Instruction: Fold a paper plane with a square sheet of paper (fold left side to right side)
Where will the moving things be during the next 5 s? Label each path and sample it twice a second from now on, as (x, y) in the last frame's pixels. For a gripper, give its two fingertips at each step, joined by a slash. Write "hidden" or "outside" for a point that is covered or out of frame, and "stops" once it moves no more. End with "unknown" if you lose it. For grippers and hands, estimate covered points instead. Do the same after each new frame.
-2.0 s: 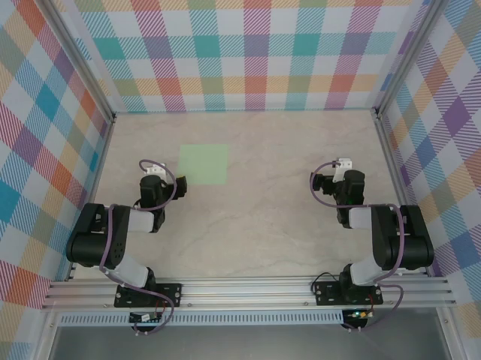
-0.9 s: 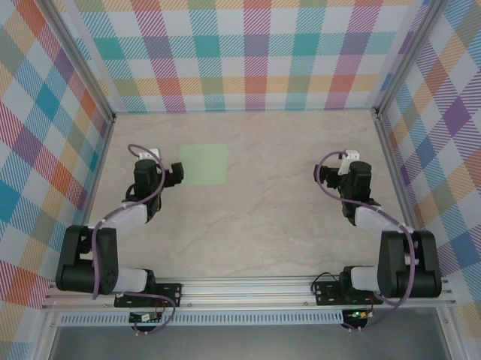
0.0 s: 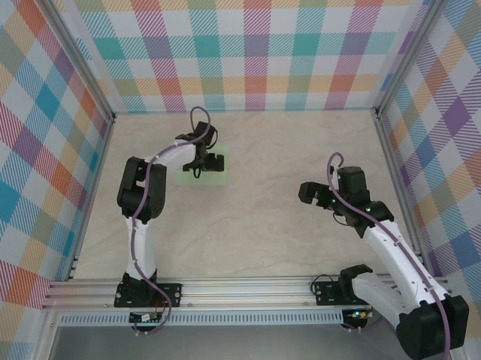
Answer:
light green paper sheet: (204, 165) (204, 165) (222, 177) (247, 196) (247, 196) (247, 196) (247, 196) (245, 195) (246, 192) (251, 182) (264, 166)
robot's left gripper: (194, 168)/(218, 168) (197, 171)/(220, 173) (213, 184)/(237, 184) (236, 205)/(261, 205) (236, 201)/(261, 198) (229, 202)/(248, 195) (226, 207)/(245, 200) (226, 207)/(245, 200) (224, 207)/(243, 200) (199, 193)/(215, 181) (206, 164)/(214, 165)
robot's right gripper: (303, 189)/(328, 194) (305, 193)/(331, 199) (308, 197)/(334, 203) (308, 197)/(333, 203) (297, 199)/(322, 206) (264, 176)/(287, 179) (251, 177)/(274, 177) (244, 185)/(265, 184) (248, 192)/(256, 192) (250, 176)/(254, 177) (263, 164)/(265, 162)

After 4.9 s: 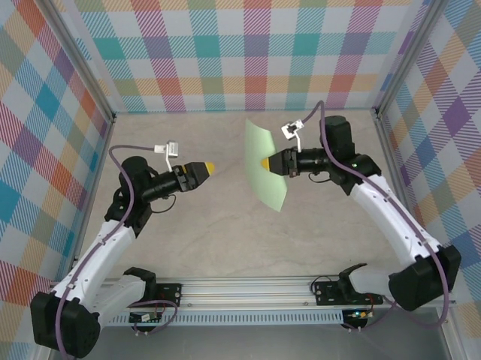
light green paper sheet: (265, 166) (261, 168) (263, 170) (260, 173) (258, 178) (247, 199) (246, 196) (248, 195) (252, 194) stops
robot's left gripper: (203, 168)/(213, 166) (227, 162)/(231, 175) (234, 165)/(238, 177) (236, 173)/(237, 177) (233, 183)/(233, 183) (228, 202)/(228, 202) (226, 198)/(226, 198) (231, 193)/(236, 192) (246, 195)/(255, 192) stops
robot's right gripper: (262, 163)/(264, 162) (267, 171)/(268, 168) (270, 175)/(269, 171) (269, 175)/(270, 171) (271, 170)/(287, 161) (274, 184)/(293, 185) (264, 193)/(266, 194) (261, 201)/(263, 201) (261, 201)/(263, 202) (262, 184)/(271, 187) (255, 183)/(262, 187)

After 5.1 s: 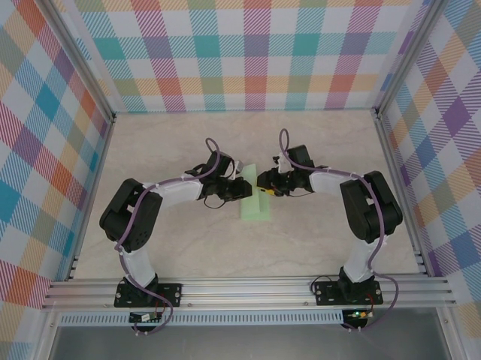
robot's left gripper: (249, 195)/(252, 194) (247, 195)/(253, 193) (234, 194)/(246, 191) (238, 194)/(251, 191) (243, 197)/(255, 195) stops
robot's right gripper: (255, 186)/(261, 189) (258, 188)/(258, 188) (264, 190)/(264, 190) (266, 193)/(266, 193) (266, 195)/(267, 195) (269, 186)/(278, 188) (277, 187)/(287, 188) (278, 189)/(288, 191) (278, 191)/(286, 192) stops

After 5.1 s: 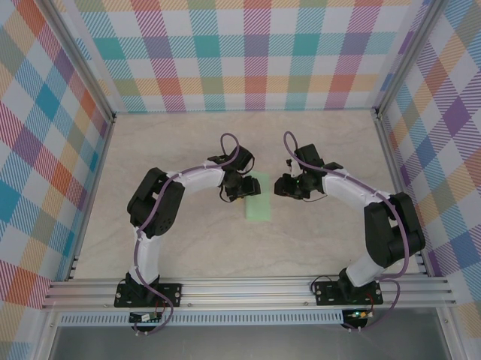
robot's left gripper: (244, 197)/(257, 194) (244, 197)/(256, 195) (244, 197)/(256, 195) (244, 197)/(256, 195) (244, 197)/(256, 195) (243, 197)/(256, 195) (245, 188)/(258, 185) (250, 191)/(262, 189) (245, 197)/(258, 195) stops
robot's right gripper: (276, 192)/(283, 193) (276, 193)/(283, 194) (276, 193)/(283, 194) (275, 191)/(278, 192) (266, 198)/(266, 198) (266, 201)/(266, 201) (266, 201)/(266, 201) (266, 201)/(266, 201) (266, 201)/(266, 201) (265, 201)/(267, 201) (269, 195)/(273, 196)

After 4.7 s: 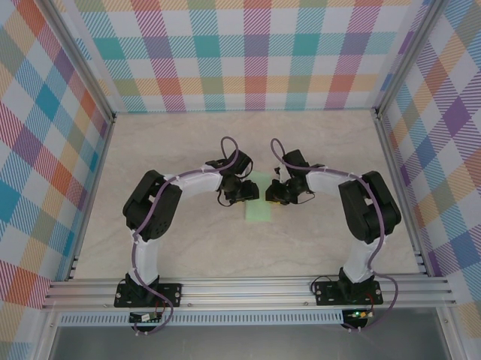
robot's right gripper: (266, 200)/(270, 201) (269, 196)/(274, 197) (271, 194)/(275, 195) (270, 193)/(274, 194) (269, 192)/(272, 192) (271, 189)/(274, 190) (270, 192)/(273, 193) (269, 196)/(271, 197) (267, 197)/(269, 198) stops

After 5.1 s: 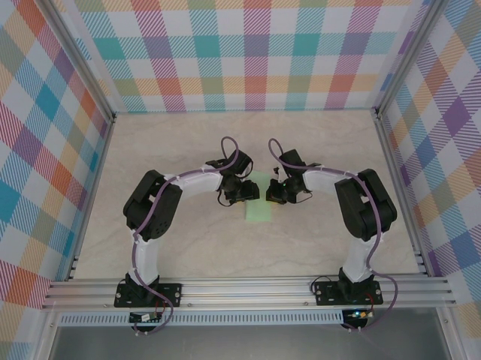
robot's left gripper: (244, 200)/(256, 198) (240, 195)/(254, 193) (256, 195)/(263, 194) (249, 202)/(256, 201) (236, 203)/(244, 201) (253, 195)/(260, 194) (249, 196)/(256, 194) (236, 196)/(242, 195) (253, 190)/(257, 189) (252, 186)/(256, 185) (251, 178)/(256, 176)

